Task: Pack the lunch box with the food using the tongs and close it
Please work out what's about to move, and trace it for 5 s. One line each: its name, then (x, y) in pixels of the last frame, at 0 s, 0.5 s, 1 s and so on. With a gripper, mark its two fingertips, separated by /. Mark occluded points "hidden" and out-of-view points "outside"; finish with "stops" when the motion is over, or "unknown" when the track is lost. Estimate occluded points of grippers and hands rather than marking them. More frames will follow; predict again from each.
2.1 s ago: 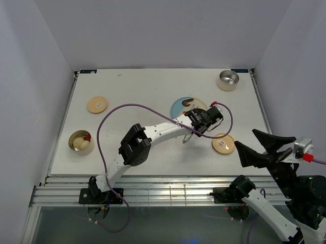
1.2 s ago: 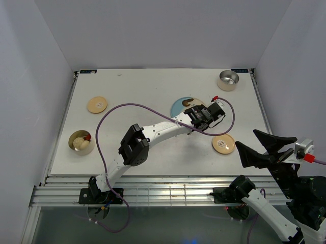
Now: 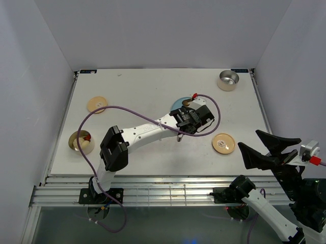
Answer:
metal tongs: (185, 123) (185, 124) (186, 125) (187, 124) (188, 128) (185, 131) (184, 131) (186, 127) stops
robot's left gripper: (178, 123)/(186, 127) (179, 127)/(187, 129) (180, 127)/(189, 130) (182, 126)/(191, 129) (183, 130)/(191, 132) (178, 132)/(187, 135) (177, 132)/(186, 134) (179, 129)/(188, 132) stops
robot's right gripper: (240, 141)/(256, 129) (241, 142)/(257, 131) (242, 143)/(258, 131) (242, 143)/(258, 131) (244, 143)/(260, 131) (246, 144)/(262, 132) (247, 145)/(263, 133) (248, 145)/(265, 133) (251, 146)/(267, 134) (252, 146)/(268, 134) (253, 146)/(270, 135)

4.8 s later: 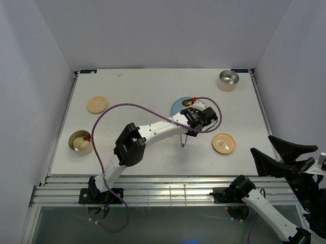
metal tongs: (185, 128) (185, 126) (186, 126) (186, 125) (185, 126) (185, 121) (184, 121) (184, 122) (185, 124) (187, 126) (188, 126)
robot's left gripper: (179, 129)/(187, 131) (178, 128)/(186, 130) (180, 127)/(188, 130) (181, 128)/(187, 130) (181, 128)/(186, 129) (182, 124)/(185, 125) (179, 123)/(186, 125) (178, 124)/(186, 127) (179, 126)/(188, 129) stops
robot's right gripper: (253, 146)/(269, 135) (255, 147)/(272, 135) (257, 147)/(274, 136) (259, 147)/(276, 136) stops

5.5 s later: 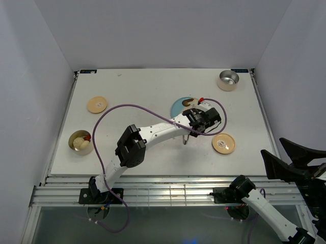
metal tongs: (188, 126) (187, 126) (185, 125) (179, 120) (150, 107) (117, 117) (90, 131) (82, 140) (82, 142) (81, 144) (81, 145)
orange food piece: hidden hidden hidden (177, 108) (145, 92) (108, 104) (78, 121) hidden hidden hidden hidden
robot's left gripper: (181, 127)/(189, 131) (181, 127)/(187, 130) (180, 127)/(186, 129) (177, 123)/(182, 126) (150, 107)/(156, 108) (103, 123)/(110, 121) (82, 132)/(87, 129) (82, 144)/(87, 141) (83, 146)/(88, 142) (82, 148)/(89, 142) (82, 148)/(89, 142)
robot's right gripper: (264, 148)/(281, 137) (263, 148)/(281, 137) (264, 148)/(281, 137) (264, 148)/(281, 137) (264, 148)/(281, 137) (258, 148)/(276, 136) (272, 155)/(289, 140) (289, 164)/(305, 147) (287, 165)/(302, 146) (312, 173)/(325, 152) (319, 178)/outside

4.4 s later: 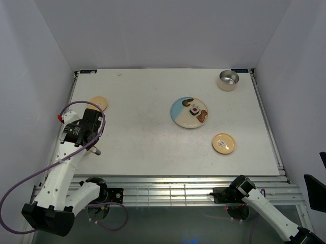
metal tongs: (81, 143) (81, 145) (82, 144) (90, 127) (124, 115) (142, 119) (148, 122) (154, 125) stops
robot's left gripper: (82, 147)/(88, 142) (82, 148)/(89, 142) (82, 149)/(90, 142) (91, 129)/(98, 125) (123, 115)/(129, 113) (139, 116)/(145, 115) (148, 121)/(155, 121) (148, 127)/(158, 127) (149, 110)/(165, 110) (114, 106)/(129, 99) (117, 114)/(130, 110)
robot's right gripper: (309, 172)/(324, 151) (318, 177)/outside (321, 180)/outside (277, 160)/(293, 142) (223, 140)/(239, 129) (207, 134)/(224, 126) (209, 132)/(226, 124) (211, 133)/(228, 125) (196, 126)/(213, 122) (161, 117)/(176, 116) (147, 121)/(162, 118)

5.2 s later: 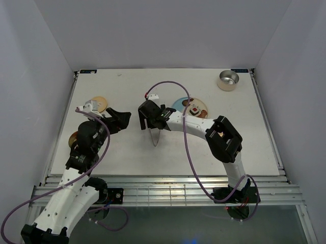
metal tongs: (154, 125) (154, 125) (154, 125) (154, 125) (154, 124) (156, 123) (164, 113) (185, 112) (199, 116) (202, 116) (203, 118)
robot's left gripper: (116, 117)/(129, 112) (116, 118)/(128, 113) (111, 116)/(122, 111) (110, 116)/(122, 111) (110, 117)/(121, 112) (110, 117)/(122, 112) (115, 116)/(127, 110) (135, 121)/(148, 117) (146, 125)/(159, 126) (151, 126)/(163, 129) (151, 125)/(163, 129)
robot's right gripper: (145, 124)/(160, 121) (147, 125)/(162, 123) (149, 129)/(163, 126) (148, 129)/(163, 127) (146, 127)/(162, 125) (150, 127)/(160, 126) (157, 113)/(166, 111) (188, 112)/(197, 110) (199, 125)/(208, 122) (199, 120)/(207, 117) (200, 120)/(210, 117)

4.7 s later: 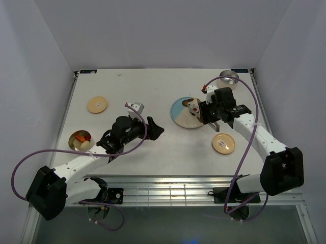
metal tongs: (203, 116) (204, 119) (206, 115) (208, 109) (221, 93) (232, 80) (232, 81) (232, 81) (223, 93) (205, 113) (204, 118)
sushi roll: (195, 110) (195, 110) (197, 105) (200, 97) hidden hidden hidden hidden hidden (230, 83) (230, 83)
robot's left gripper: (151, 126)/(163, 129) (150, 125)/(163, 129) (150, 125)/(163, 128) (150, 122)/(163, 124) (157, 130)/(170, 134) (153, 130)/(167, 134) (150, 128)/(165, 132) (149, 129)/(164, 132) (145, 126)/(161, 129) (140, 126)/(156, 128) (140, 126)/(156, 128)
robot's right gripper: (201, 119)/(209, 116) (201, 121)/(210, 118) (202, 121)/(209, 118) (206, 109)/(213, 108) (230, 76)/(237, 77) (228, 83)/(234, 83) (225, 87)/(233, 87) (225, 85)/(234, 86) (218, 96)/(227, 96) (200, 114)/(208, 116) (198, 119)/(206, 122)

